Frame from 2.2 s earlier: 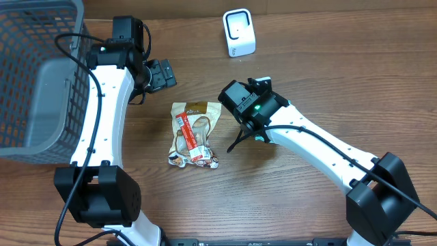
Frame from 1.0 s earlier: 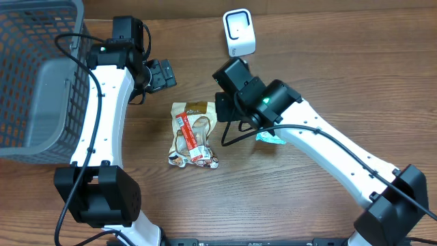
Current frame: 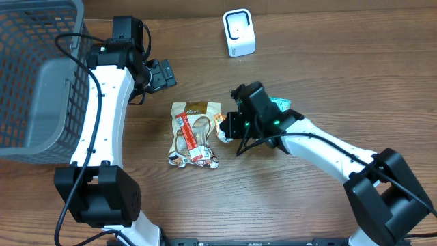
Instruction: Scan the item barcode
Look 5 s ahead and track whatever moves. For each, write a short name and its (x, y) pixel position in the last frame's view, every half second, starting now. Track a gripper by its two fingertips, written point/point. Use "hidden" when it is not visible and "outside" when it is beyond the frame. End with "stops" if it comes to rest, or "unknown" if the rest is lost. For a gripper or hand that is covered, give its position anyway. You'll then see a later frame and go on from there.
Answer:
small orange packet: (223, 128) (221, 130) (221, 133) (221, 135) (222, 137) (222, 139) (221, 138) (219, 138) (219, 140) stops
robot's right gripper: (223, 128)/(223, 128) (222, 130)/(222, 130) (220, 132)/(220, 132) (222, 137)/(222, 137) (222, 138)/(223, 138) (222, 140)/(227, 141) (223, 139)/(224, 139) (217, 139)/(217, 139) (221, 142)/(223, 142) (223, 143)/(226, 144) (228, 142)/(232, 143)

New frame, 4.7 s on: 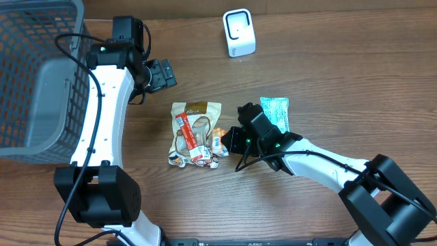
small orange packet: (220, 142) (220, 143) (220, 143) (220, 143) (220, 143) (220, 143) (220, 143) hidden (220, 143) hidden (231, 116)
teal packet: (275, 118) (277, 118) (280, 117) (285, 116) (292, 113) (301, 111) (306, 109) stops
robot's right gripper: (224, 141)/(227, 141) (230, 146)/(237, 146) (236, 140)/(240, 139) (252, 138)/(255, 137) (271, 133)/(274, 132) (286, 125)/(288, 125) (229, 131)/(237, 127) (213, 151)/(220, 146) (215, 150)/(221, 145) (220, 147)/(221, 147) (230, 114)/(230, 114)

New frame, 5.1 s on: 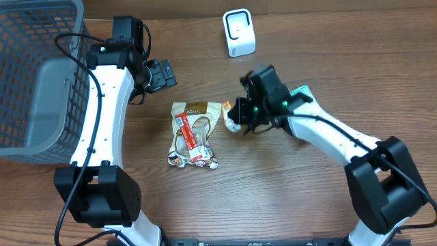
small orange packet: (231, 116) (229, 130) (227, 141) (229, 140) (230, 140) hidden hidden hidden (230, 140) stops
robot's right gripper: (231, 115)/(231, 115) (229, 140)/(229, 140) (229, 142)/(236, 144) (227, 137)/(238, 139) (235, 128)/(250, 128) (220, 144)/(240, 138) (227, 142)/(234, 140) (220, 138)/(236, 133) (218, 127)/(239, 120) (289, 100)/(313, 97) (323, 96)/(344, 95)

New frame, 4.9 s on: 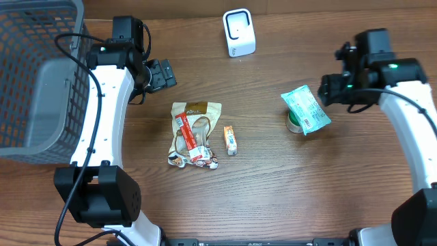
teal packet: (306, 109) (306, 109) (305, 109) (301, 100) (274, 114) (262, 127) (267, 132) stops
robot's right gripper: (320, 94)/(342, 94) (313, 109)/(331, 108) (311, 114)/(321, 113) (312, 104)/(313, 104) (279, 117)/(279, 117) (267, 131)/(275, 131) (266, 131)/(277, 132) (267, 137)/(268, 137) (266, 149)/(267, 149) (257, 146)/(257, 146) (260, 134)/(261, 134)

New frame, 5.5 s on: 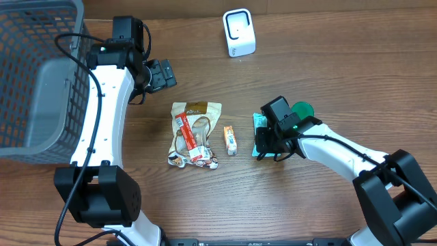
robot's right gripper: (260, 145)/(262, 145) (253, 126)/(256, 126) (265, 127)/(277, 126) (268, 133)/(280, 132) (265, 136)/(277, 135) (268, 133)/(280, 132) (262, 133)/(274, 131) (259, 129)/(273, 127) (242, 130)/(261, 127) (254, 106)/(279, 104) (287, 97)/(318, 99)

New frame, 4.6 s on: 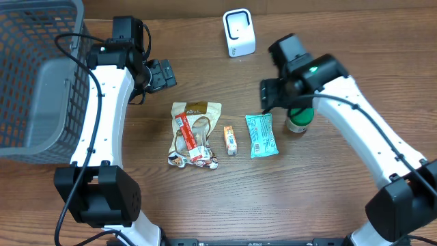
green-lidded jar: (300, 118) (300, 118) (300, 118) (300, 118) (300, 118) (300, 119) (300, 120) hidden hidden (259, 7) (244, 3)
robot's right gripper: (264, 101)/(290, 100) (287, 98)/(319, 100) (286, 109)/(316, 109) (286, 118)/(316, 117) (288, 120)/(315, 119) (287, 122)/(313, 121) (289, 125)/(311, 124) (283, 71)/(307, 69) (278, 24)/(305, 21) (251, 17)/(274, 15) (237, 5)/(257, 3)

